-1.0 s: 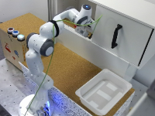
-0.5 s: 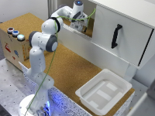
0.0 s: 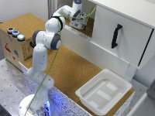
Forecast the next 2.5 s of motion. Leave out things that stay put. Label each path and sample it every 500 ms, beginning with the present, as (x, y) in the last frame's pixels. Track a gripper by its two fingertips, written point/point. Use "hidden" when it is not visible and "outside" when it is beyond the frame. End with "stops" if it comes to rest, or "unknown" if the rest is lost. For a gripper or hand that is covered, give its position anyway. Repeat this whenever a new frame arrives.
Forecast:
small red block: hidden hidden hidden (75, 25) (77, 30) (83, 39)
gripper: (81, 25)/(73, 22) (81, 25)/(73, 22) (79, 23)/(76, 22) (78, 22)/(76, 21) (80, 28)/(77, 26) (87, 38)/(85, 36)

